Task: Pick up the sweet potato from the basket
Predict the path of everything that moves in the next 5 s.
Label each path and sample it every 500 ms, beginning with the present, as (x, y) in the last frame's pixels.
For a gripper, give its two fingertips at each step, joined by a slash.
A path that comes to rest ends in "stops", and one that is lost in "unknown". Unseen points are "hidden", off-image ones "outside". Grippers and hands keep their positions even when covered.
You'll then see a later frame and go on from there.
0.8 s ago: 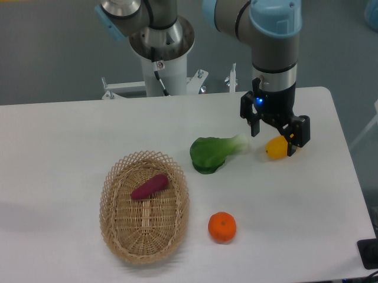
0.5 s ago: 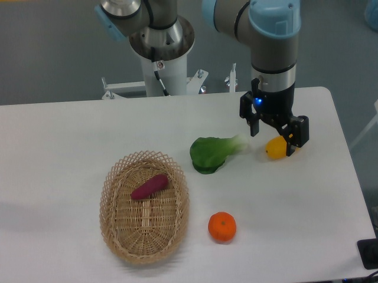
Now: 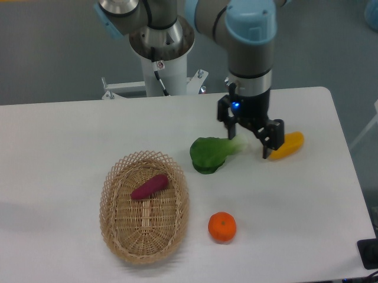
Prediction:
purple sweet potato: (150, 187) (150, 187) (150, 187) (150, 187) (150, 187) (150, 187) (150, 187) (150, 187) (151, 188) (162, 190) (202, 185)
gripper: (265, 157)/(235, 138) (206, 176)/(170, 166) (171, 191)/(142, 174) (164, 186)/(141, 166) (162, 189)/(139, 170) (163, 193)/(140, 174) (161, 195)/(137, 177) (158, 194)/(140, 181) (154, 193)/(144, 185) (167, 193)/(156, 186) (209, 188)/(196, 182)

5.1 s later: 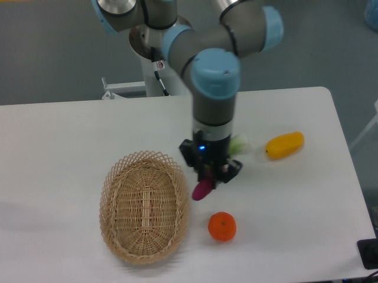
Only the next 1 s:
purple sweet potato: (207, 185) (248, 168) (276, 157)
gripper: (215, 186)/(201, 180) (259, 168)/(244, 161) (287, 157)/(273, 150)

